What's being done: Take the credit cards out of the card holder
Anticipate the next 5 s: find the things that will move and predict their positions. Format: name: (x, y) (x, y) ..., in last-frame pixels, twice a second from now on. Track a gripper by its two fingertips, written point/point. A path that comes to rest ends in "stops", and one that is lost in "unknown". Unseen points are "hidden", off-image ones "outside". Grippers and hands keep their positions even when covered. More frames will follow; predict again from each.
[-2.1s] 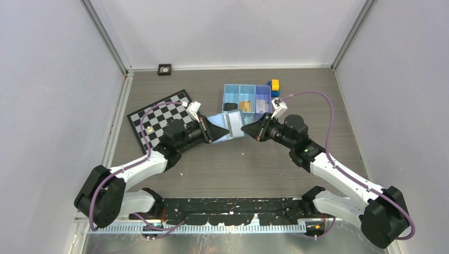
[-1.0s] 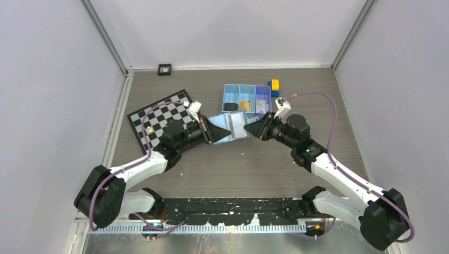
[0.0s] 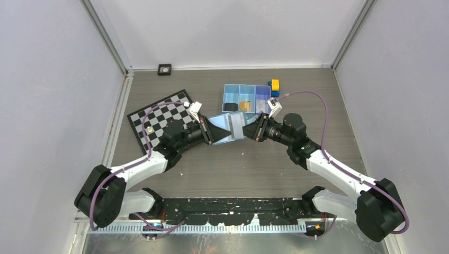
light blue card holder: (228, 128) (231, 130) (229, 133) (231, 134) (233, 133) (233, 137) (231, 135) stops
white credit card: (236, 126) (239, 128) hidden hidden hidden hidden (229, 135) stops
robot's right gripper: (238, 130)/(239, 130) (242, 132)/(242, 132) (236, 136)/(236, 136) (239, 137)/(240, 137) (243, 135)/(244, 135) (238, 141)/(239, 141) (240, 136)/(241, 136) (244, 135)/(244, 135) (246, 132)/(252, 132) (254, 128)/(262, 128) (238, 135)/(240, 135)

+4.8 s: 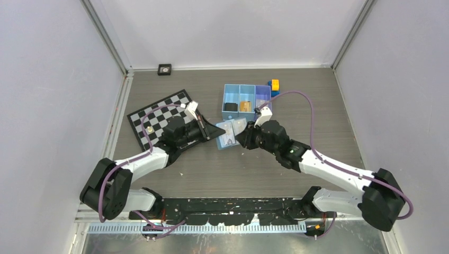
white credit card: (226, 135) (228, 133) (229, 132) (229, 131) (229, 130) (230, 131) (231, 132) (231, 130) (231, 128) (234, 127) (239, 125)
robot's right gripper: (237, 136)/(239, 136) (239, 129)/(241, 129) (234, 127)/(236, 128) (235, 126)/(235, 126) (234, 126)/(234, 126) (236, 128)/(236, 128) (237, 128)/(237, 128) (235, 126)/(237, 127) (233, 127)/(234, 129) (233, 127)/(233, 127) (245, 124)/(245, 124)

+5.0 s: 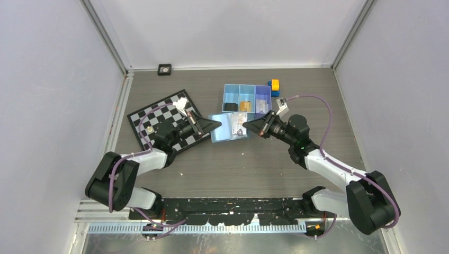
light blue card holder: (229, 127) (222, 131) (218, 133) (218, 133) (217, 133) (217, 134) (218, 135) (219, 134) (220, 132) (220, 129) (217, 126)
white credit card: (239, 125) (250, 123) (256, 117) (264, 103) stops
robot's left gripper: (221, 123)/(221, 123) (214, 127)/(214, 127) (210, 128)/(210, 128) (209, 128)/(209, 128) (209, 129)/(209, 129) (209, 130)/(210, 130) (209, 130)/(210, 130) (209, 130)/(210, 130) (215, 126)/(215, 126) (214, 124)/(214, 124) (209, 124)/(209, 124)
robot's right gripper: (244, 124)/(244, 124) (255, 124)/(255, 124) (259, 118)/(259, 118) (268, 102)/(269, 102) (264, 105)/(265, 106) (258, 103)/(263, 106) (260, 94)/(269, 98) (244, 122)/(257, 126) (235, 124)/(246, 128) (230, 124)/(239, 127) (229, 123)/(237, 126)

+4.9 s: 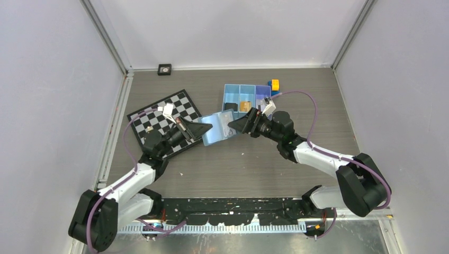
robot's left gripper: (211, 124)/(211, 124) (207, 123)/(207, 123) (206, 125)/(207, 125) (203, 127)/(208, 124) (192, 125)/(198, 122) (208, 130)/(214, 126) (208, 133)/(216, 126) (215, 128)/(221, 124) (215, 125)/(215, 124) stops
robot's right gripper: (229, 124)/(238, 127) (224, 126)/(231, 127) (228, 126)/(228, 126) (231, 127)/(232, 127) (236, 128)/(236, 128) (234, 126)/(234, 126) (236, 126)/(236, 126) (232, 128)/(232, 129) (230, 127)/(232, 127) (235, 121)/(238, 123) (237, 121)/(238, 122)

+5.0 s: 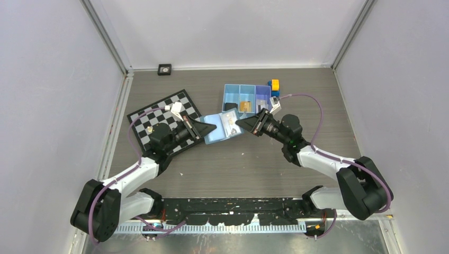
robot's left gripper: (215, 126)/(216, 126) (215, 126)/(216, 126) (198, 129)/(206, 124) (206, 127)/(210, 126) (218, 130)/(220, 129) (219, 129)/(222, 127) (221, 126)/(222, 125) (218, 126)/(219, 125) (219, 126)/(219, 126) stops
robot's right gripper: (237, 121)/(237, 122) (235, 123)/(235, 123) (239, 122)/(239, 122) (240, 123)/(240, 123) (235, 123)/(235, 123) (232, 123)/(232, 123) (232, 121)/(232, 122) (229, 121)/(229, 122) (228, 122)/(228, 122) (227, 124)/(228, 125) (231, 126)/(231, 126)

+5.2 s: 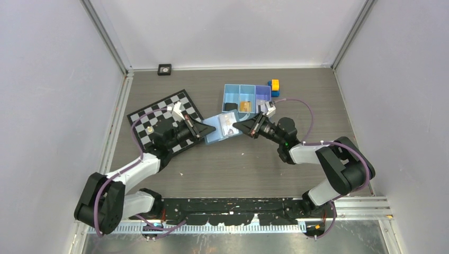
robot's left gripper: (215, 128)/(215, 127) (215, 129)/(217, 128) (219, 128)/(220, 126) (218, 122)/(219, 121) (218, 122)/(218, 121) (217, 126)/(217, 125) (216, 121)/(216, 120) (218, 118)/(219, 118) (222, 124)/(222, 124) stops
robot's right gripper: (234, 124)/(234, 124) (236, 122)/(236, 122) (231, 125)/(231, 125) (230, 121)/(230, 121) (228, 121)/(228, 121) (225, 124)/(225, 124) (225, 119)/(225, 119) (227, 117)/(227, 117) (225, 122)/(226, 124) (231, 122)/(231, 123) (230, 122)/(231, 124)

